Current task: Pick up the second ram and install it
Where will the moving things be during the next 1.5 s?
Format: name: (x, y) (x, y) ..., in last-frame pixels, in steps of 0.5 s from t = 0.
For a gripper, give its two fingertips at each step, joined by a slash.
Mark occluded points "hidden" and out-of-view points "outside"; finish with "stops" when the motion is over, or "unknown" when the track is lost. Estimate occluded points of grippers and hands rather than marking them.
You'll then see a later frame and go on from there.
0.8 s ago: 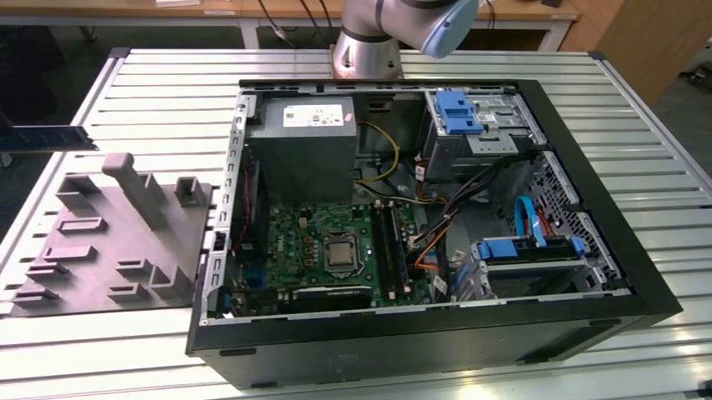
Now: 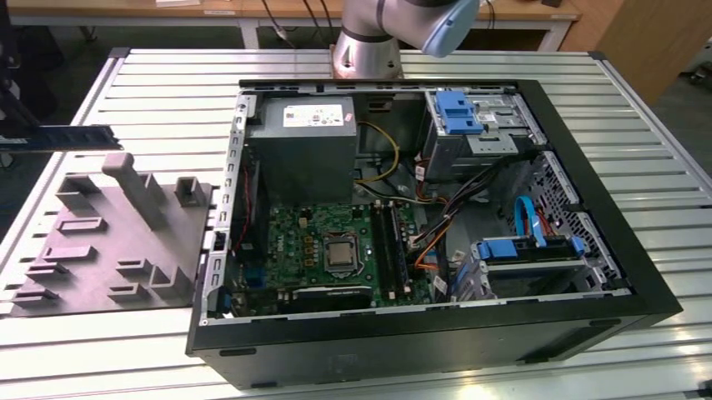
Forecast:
dark RAM stick: (33, 139) (53, 138) (73, 138) (93, 138)
gripper: (27, 148)/(26, 149) (48, 148)/(47, 149) (71, 147)/(71, 148) (96, 146)/(95, 148)

